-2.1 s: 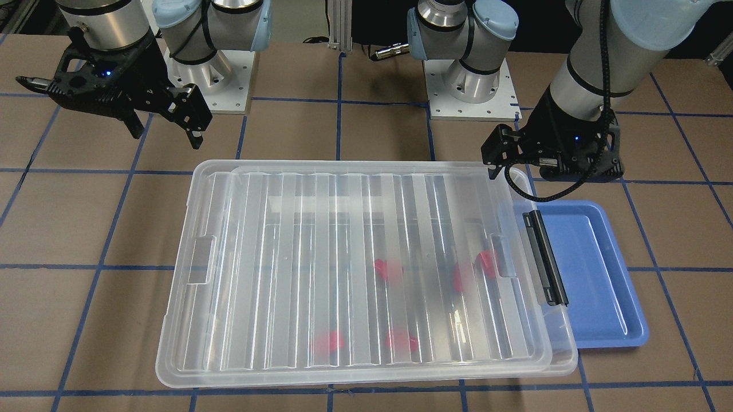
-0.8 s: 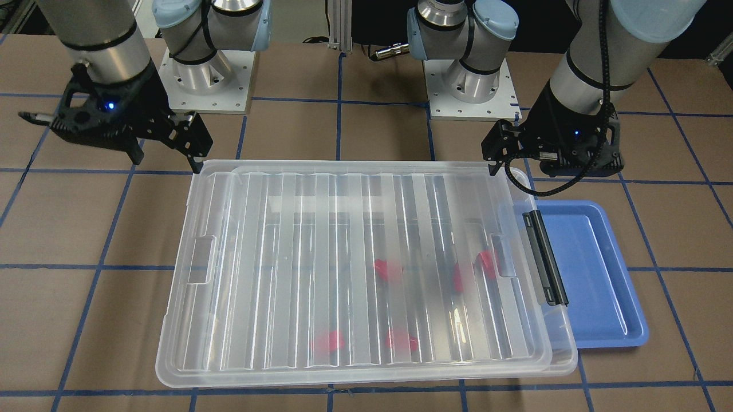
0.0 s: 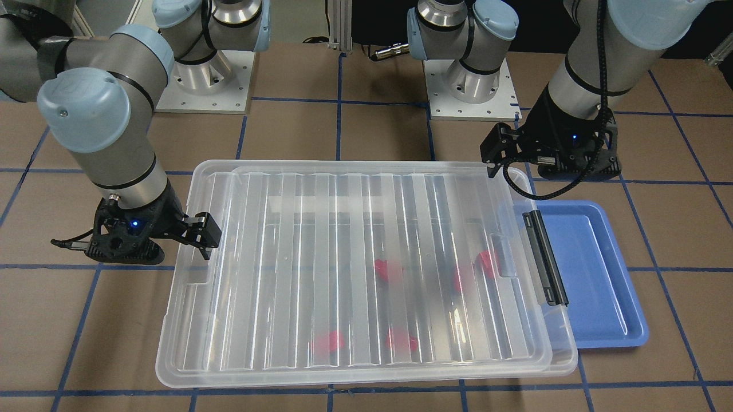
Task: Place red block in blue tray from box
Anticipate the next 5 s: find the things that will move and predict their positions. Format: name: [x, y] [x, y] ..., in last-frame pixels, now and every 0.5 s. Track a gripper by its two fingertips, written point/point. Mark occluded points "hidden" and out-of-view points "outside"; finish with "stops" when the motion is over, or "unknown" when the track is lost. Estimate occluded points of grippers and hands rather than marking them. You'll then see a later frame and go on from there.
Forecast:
clear plastic box lid: [353, 272] [335, 273] [316, 273] [289, 274] [262, 273] [254, 273] [245, 272] stops
robot's left gripper: [545, 175]/[492, 173] [546, 177]/[493, 175] [546, 177]/[492, 176] [547, 177]/[493, 176] [550, 197]/[496, 196] [534, 223]/[485, 218] [511, 239]/[475, 232] [495, 253]/[465, 246] [487, 266]/[457, 259] [479, 272]/[450, 265] [474, 276]/[448, 270]
robot's right gripper: [206, 253]/[154, 251] [199, 255]/[146, 256] [167, 259]/[112, 259] [124, 261]/[69, 259] [95, 258]/[39, 257] [80, 256]/[24, 253] [72, 247]/[12, 245] [77, 184]/[11, 180] [170, 159]/[108, 149] [212, 162]/[151, 152] [212, 163]/[151, 153]

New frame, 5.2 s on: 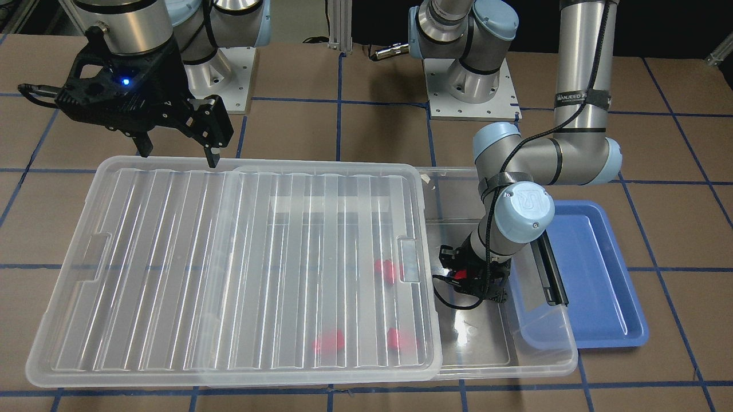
red block: [462, 277] [465, 270] [471, 263] [528, 254] [585, 245] [641, 236] [607, 261] [592, 267] [580, 269] stops
robot's left gripper: [470, 276]/[450, 271] [459, 275]/[447, 272] [474, 257]/[461, 254] [496, 241]/[482, 238] [588, 225]/[572, 224] [644, 228]/[630, 227] [608, 257]/[596, 256] [587, 266]/[575, 265] [601, 269]/[570, 266] [640, 257]/[597, 256] [626, 214]/[574, 216]
robot's right gripper: [212, 163]/[151, 153] [212, 163]/[151, 153] [213, 163]/[151, 153] [213, 162]/[151, 153] [212, 162]/[151, 153] [213, 162]/[151, 153] [213, 162]/[151, 153] [213, 162]/[152, 153] [213, 162]/[152, 153] [210, 162]/[147, 152] [182, 168]/[118, 158]

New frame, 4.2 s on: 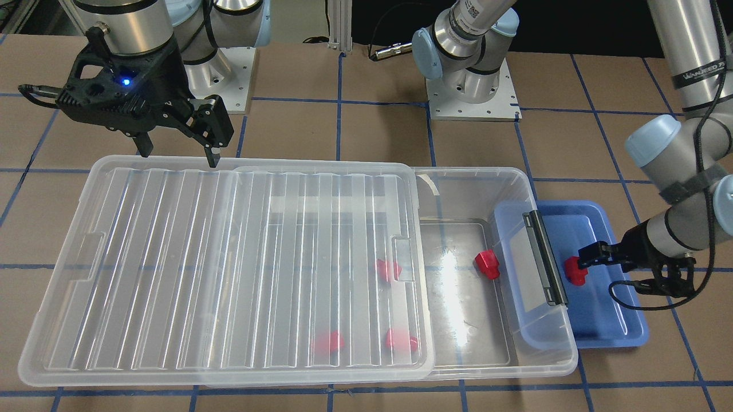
clear plastic box lid: [237, 272] [237, 272] [237, 272] [237, 272] [241, 272] [246, 272] [257, 273] [277, 273] [297, 273] [317, 274] [339, 274]
robot's left gripper: [618, 268]/[579, 265] [645, 246]/[598, 245] [605, 198]/[552, 199] [552, 181]/[499, 180] [542, 170]/[489, 168] stops
robot's right gripper: [213, 162]/[151, 153] [208, 162]/[146, 153] [136, 172]/[70, 162] [55, 180]/outside [12, 210]/outside [45, 240]/outside [83, 247]/[29, 246] [105, 249]/[50, 249] [121, 252]/[68, 253] [141, 253]/[88, 255] [162, 253]/[110, 255]

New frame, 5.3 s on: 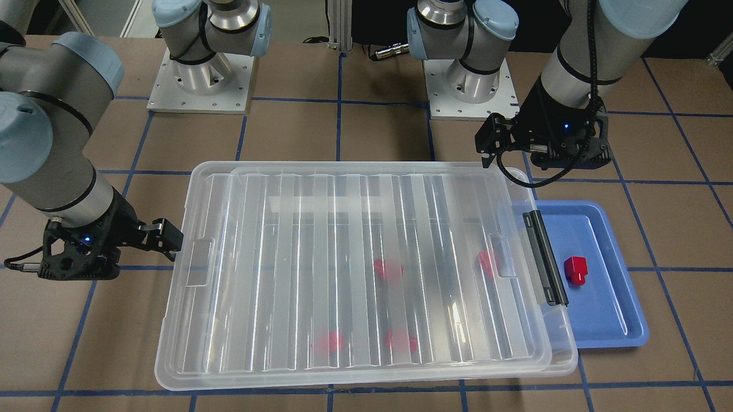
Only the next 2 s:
robot's right gripper: [173, 255]/[120, 256] [175, 255]/[122, 257] [152, 233]/[92, 234] [166, 163]/[102, 161] [204, 152]/[141, 150]

